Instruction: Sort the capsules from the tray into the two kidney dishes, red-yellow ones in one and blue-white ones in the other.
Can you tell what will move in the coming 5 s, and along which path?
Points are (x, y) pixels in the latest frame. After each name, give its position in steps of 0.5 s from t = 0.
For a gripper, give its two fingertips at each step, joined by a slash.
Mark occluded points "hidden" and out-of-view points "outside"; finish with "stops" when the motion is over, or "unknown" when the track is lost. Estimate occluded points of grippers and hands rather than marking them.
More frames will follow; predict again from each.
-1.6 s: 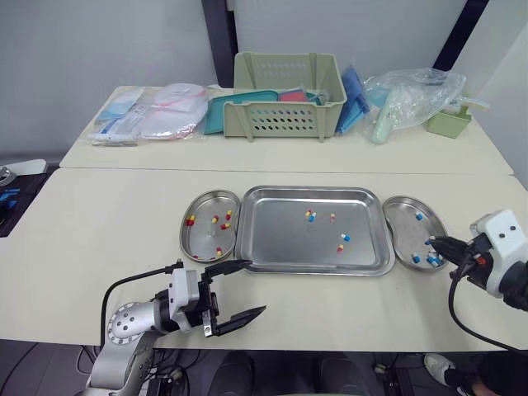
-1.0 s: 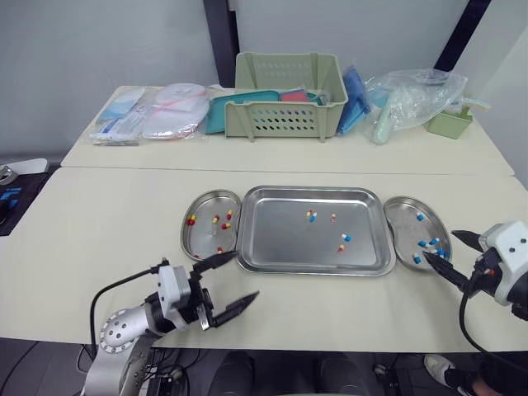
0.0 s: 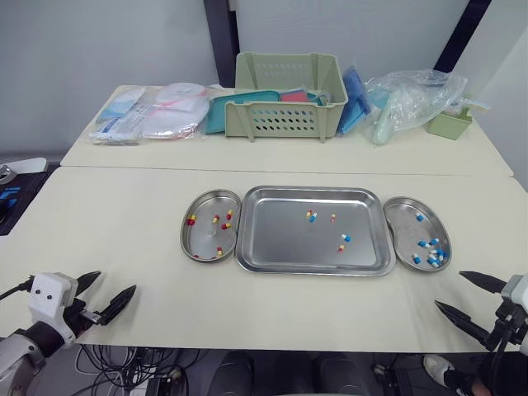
blue-white capsule: (312, 217) (312, 217) (312, 217) (312, 217) (312, 217) (312, 217) hidden hidden (350, 224) (425, 235) (417, 247)
left gripper: (101, 271)/(136, 285) (150, 270)/(181, 291) (199, 268)/(226, 296) (230, 266)/(255, 298) (234, 264)/(259, 296) (238, 263)/(262, 296) (238, 262)/(263, 294) (238, 262)/(263, 295) (249, 268)/(266, 310) (256, 262)/(270, 309) (246, 253)/(264, 295)
right gripper: (434, 300)/(459, 272) (415, 299)/(439, 269) (396, 298)/(419, 265) (363, 279)/(385, 249) (311, 234)/(329, 214) (300, 225)/(314, 210) (305, 221)/(313, 213) (307, 222)/(313, 216) (342, 228)/(349, 217) (418, 236)/(428, 230) (419, 231)/(446, 217)

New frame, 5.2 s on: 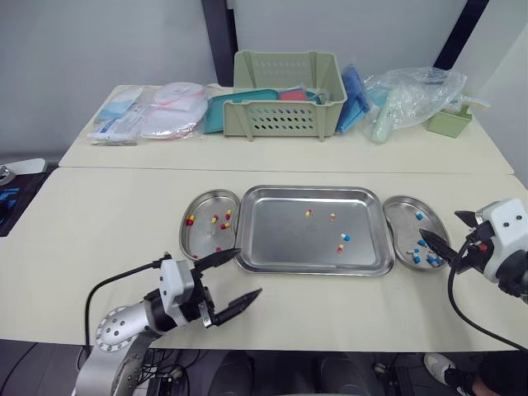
left gripper: (242, 249)/(262, 289) (195, 255)/(219, 288) (148, 262)/(175, 287) (124, 264)/(154, 285) (176, 240)/(206, 261) (254, 208)/(283, 226) (282, 207)/(307, 221) (298, 205)/(317, 216) (297, 203)/(307, 209) (278, 202)/(284, 205) (231, 200)/(242, 205)
right gripper: (419, 229)/(454, 212) (417, 255)/(447, 232) (416, 281)/(440, 251) (397, 292)/(419, 260) (364, 286)/(387, 255) (356, 286)/(380, 256) (356, 289)/(381, 260) (354, 289)/(379, 260) (350, 286)/(375, 255) (340, 285)/(362, 250) (320, 285)/(336, 246)

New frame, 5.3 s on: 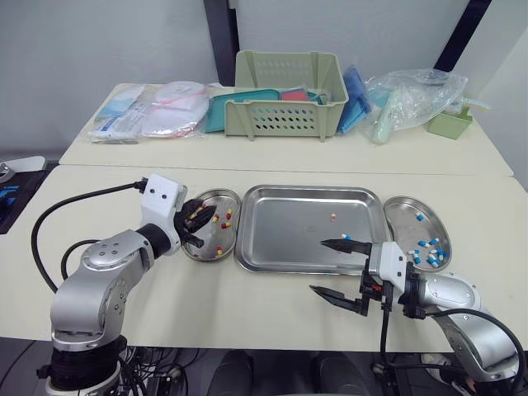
left gripper: (203, 200)/(217, 205) (194, 192)/(227, 208) (118, 212)/(156, 223) (61, 280)/(102, 284) (67, 278)/(108, 282) (86, 278)/(125, 287) (152, 264)/(185, 283) (219, 251)/(245, 280) (280, 232)/(303, 262) (313, 228)/(333, 253) (330, 231)/(346, 250)
right gripper: (309, 285)/(320, 243) (313, 280)/(325, 238) (402, 264)/(424, 230) (474, 283)/(509, 267) (475, 286)/(509, 269) (417, 298)/(441, 269) (400, 294)/(422, 264) (383, 290)/(403, 259) (373, 287)/(393, 256) stops

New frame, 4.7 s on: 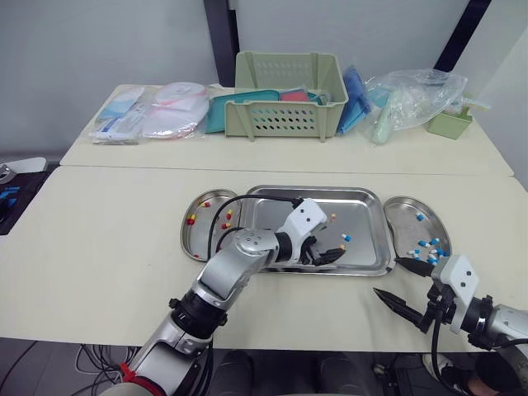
red-yellow capsule: (341, 248) hidden hidden hidden hidden (204, 229) hidden hidden (203, 228) stops
left gripper: (327, 227)/(346, 250) (332, 234)/(346, 250) (338, 242)/(346, 251) (309, 240)/(313, 243) (229, 222)/(232, 224) (200, 212)/(208, 217) (191, 203)/(211, 218) (175, 202)/(202, 222) (154, 210)/(181, 230) (121, 238)/(150, 257) (84, 271)/(116, 290)
right gripper: (373, 288)/(394, 259) (371, 286)/(392, 258) (369, 285)/(391, 257) (356, 285)/(374, 253) (325, 289)/(334, 244) (317, 282)/(327, 239) (314, 284)/(324, 241) (338, 279)/(352, 239) (379, 270)/(400, 235) (439, 280)/(462, 250) (503, 294)/(526, 269)

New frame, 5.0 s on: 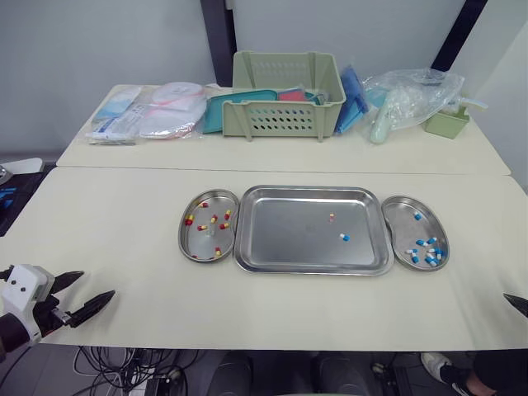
blue-white capsule: (346, 238) (346, 238) (346, 238) (346, 238) (346, 238) (346, 238) (346, 238) hidden hidden (406, 219) (400, 203)
left gripper: (84, 271)/(116, 290) (126, 263)/(152, 291) (209, 269)/(227, 308) (237, 267)/(256, 306) (243, 260)/(263, 299) (247, 259)/(268, 298) (251, 260)/(271, 299) (259, 259)/(277, 303) (269, 257)/(284, 307) (235, 246)/(254, 286) (148, 248)/(176, 272)
right gripper: (503, 294)/(526, 269) (505, 298)/(526, 271) (497, 306)/(522, 278) (463, 312)/(482, 278) (361, 265)/(377, 236) (340, 244)/(349, 230) (338, 240)/(345, 233) (371, 235)/(375, 232) (417, 231)/(426, 224) (418, 239)/(438, 219) (439, 267)/(463, 236)

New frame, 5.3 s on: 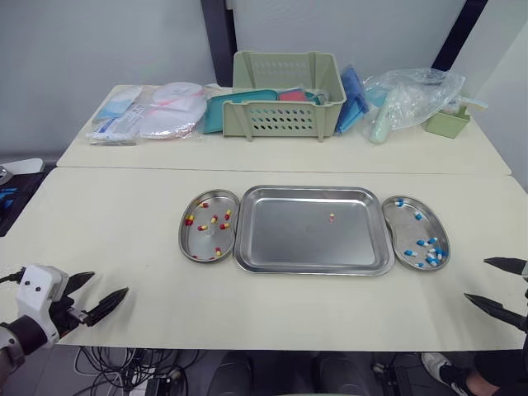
left gripper: (95, 272)/(129, 288) (123, 257)/(157, 274) (152, 241)/(185, 260) (181, 225)/(213, 246) (271, 213)/(299, 232) (318, 208)/(340, 221) (329, 211)/(346, 220) (333, 217)/(340, 221) (300, 201)/(304, 205) (220, 214)/(224, 217) (195, 210)/(198, 213)
right gripper: (464, 293)/(483, 260) (433, 290)/(455, 259) (403, 287)/(426, 258) (373, 285)/(398, 257) (362, 288)/(388, 260) (353, 290)/(380, 263) (352, 282)/(381, 257) (350, 277)/(380, 252) (342, 288)/(364, 254) (326, 293)/(339, 252) (323, 285)/(333, 245)

